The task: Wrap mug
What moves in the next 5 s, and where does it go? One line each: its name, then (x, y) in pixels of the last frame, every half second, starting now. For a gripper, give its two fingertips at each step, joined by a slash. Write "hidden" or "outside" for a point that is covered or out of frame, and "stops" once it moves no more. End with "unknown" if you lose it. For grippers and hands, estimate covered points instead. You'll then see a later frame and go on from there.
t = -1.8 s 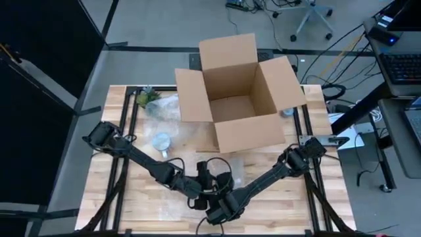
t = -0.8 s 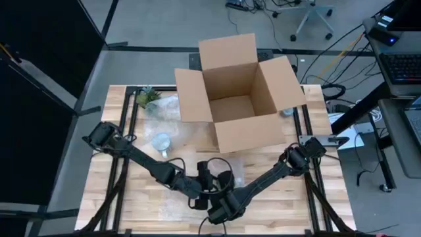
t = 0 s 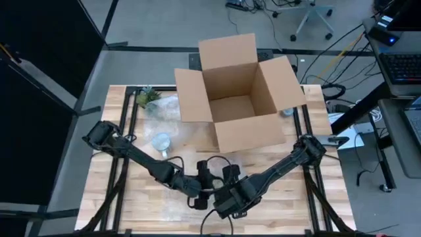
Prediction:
left gripper: (220, 178)/(218, 192) (220, 177)/(218, 191) (220, 175)/(218, 189) (221, 174)/(219, 187) (223, 172)/(220, 185) (222, 170)/(220, 183) (222, 170)/(220, 182) (222, 172)/(220, 184) (223, 173)/(221, 186) (225, 173)/(224, 185) (226, 173)/(226, 184)
right gripper: (222, 180)/(227, 184) (220, 181)/(225, 185) (219, 182)/(224, 185) (219, 181)/(224, 185) (219, 181)/(224, 184) (221, 181)/(226, 184) (223, 180)/(228, 184) (224, 180)/(229, 184) (224, 180)/(229, 184) (227, 183)/(232, 186) (232, 190)/(236, 191)

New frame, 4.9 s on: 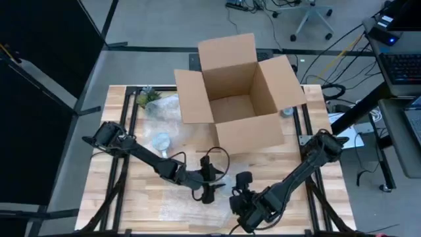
right gripper: (234, 190)/(237, 192) (227, 187)/(231, 189) (221, 183)/(225, 186) (219, 182)/(223, 185) (219, 182)/(222, 184) (221, 182)/(223, 185) (217, 183)/(220, 186) (216, 184)/(219, 186) (216, 183)/(219, 186) (217, 182)/(219, 185) (223, 182)/(226, 185)

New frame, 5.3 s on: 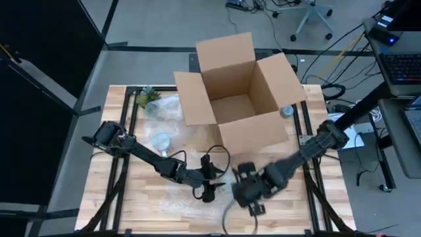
bubble wrap sheet: (203, 186) (204, 186) (204, 186) (205, 186) (205, 187) (206, 187) (206, 187) (206, 187) (211, 186) (219, 182) (223, 180)
left gripper: (226, 172)/(226, 183) (226, 172)/(225, 183) (226, 172)/(225, 183) (222, 172)/(222, 183) (216, 172)/(217, 183) (210, 172)/(212, 183) (186, 183)/(185, 191) (178, 191)/(177, 194) (191, 186)/(191, 188) (212, 178)/(212, 180) (223, 176)/(223, 178)
right gripper: (232, 184)/(235, 187) (227, 186)/(230, 188) (221, 186)/(224, 188) (219, 187)/(222, 189) (219, 187)/(221, 189) (218, 188)/(221, 190) (218, 188)/(221, 190) (218, 188)/(221, 190) (218, 188)/(221, 190) (218, 188)/(221, 190) (221, 186)/(224, 188)

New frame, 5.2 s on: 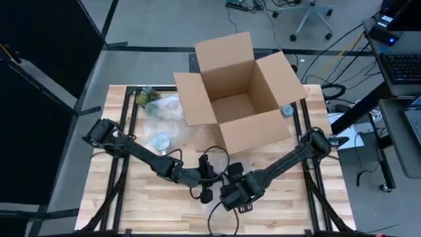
bubble wrap sheet: (224, 180) (224, 182) (225, 183) (226, 185) (227, 186) (227, 186) (229, 186) (232, 187) stops
left gripper: (224, 176)/(224, 178) (227, 179)/(227, 181) (231, 183)/(230, 185) (233, 185)/(233, 187) (232, 185)/(232, 186) (210, 184)/(210, 186) (216, 184)/(216, 186) (227, 180)/(227, 182) stops
right gripper: (223, 184)/(226, 187) (225, 184)/(228, 187) (227, 184)/(230, 186) (229, 184)/(232, 187) (229, 186)/(232, 189) (229, 186)/(231, 188) (228, 185)/(230, 188) (229, 186)/(231, 188) (238, 192)/(240, 194) (228, 188)/(230, 191) (231, 186)/(233, 188)

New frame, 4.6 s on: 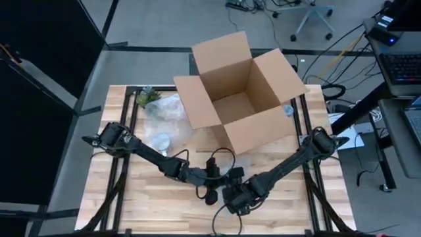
bubble wrap sheet: (232, 187) (233, 187) (235, 187) (236, 186) (237, 186) (238, 186) (238, 186) (239, 187) (239, 186) (237, 180) (235, 178)
left gripper: (228, 178)/(228, 180) (228, 178)/(228, 180) (226, 180)/(226, 182) (224, 183)/(224, 185) (217, 161)/(217, 163) (223, 170)/(223, 172) (229, 179)/(228, 180) (232, 183)/(232, 185) stops
right gripper: (225, 187)/(228, 190) (232, 186)/(235, 188) (232, 187)/(235, 189) (227, 190)/(230, 192) (228, 191)/(230, 193) (229, 189)/(232, 192) (231, 188)/(233, 190) (231, 195)/(233, 197) (231, 198)/(233, 201) (232, 185)/(234, 187) (229, 183)/(232, 186)

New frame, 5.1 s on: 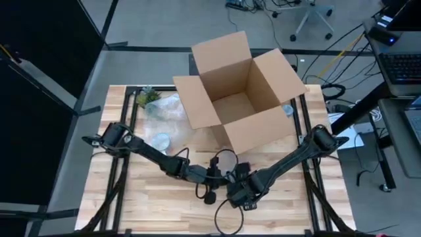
bubble wrap sheet: (234, 177) (234, 177) (235, 176) (238, 176) (242, 176) stops
left gripper: (232, 182)/(232, 184) (226, 183)/(226, 185) (216, 164)/(216, 166) (227, 170)/(227, 172) (239, 176)/(239, 178) (239, 176)/(239, 178) (239, 176)/(239, 178) (238, 176)/(238, 178) (238, 176)/(238, 178) (224, 175)/(224, 179) (210, 173)/(210, 180)
right gripper: (228, 184)/(231, 186) (228, 186)/(230, 188) (228, 186)/(230, 188) (230, 187)/(233, 190) (232, 188)/(235, 191) (233, 177)/(236, 180) (234, 169)/(236, 173) (235, 174)/(237, 177) (235, 179)/(238, 182) stops

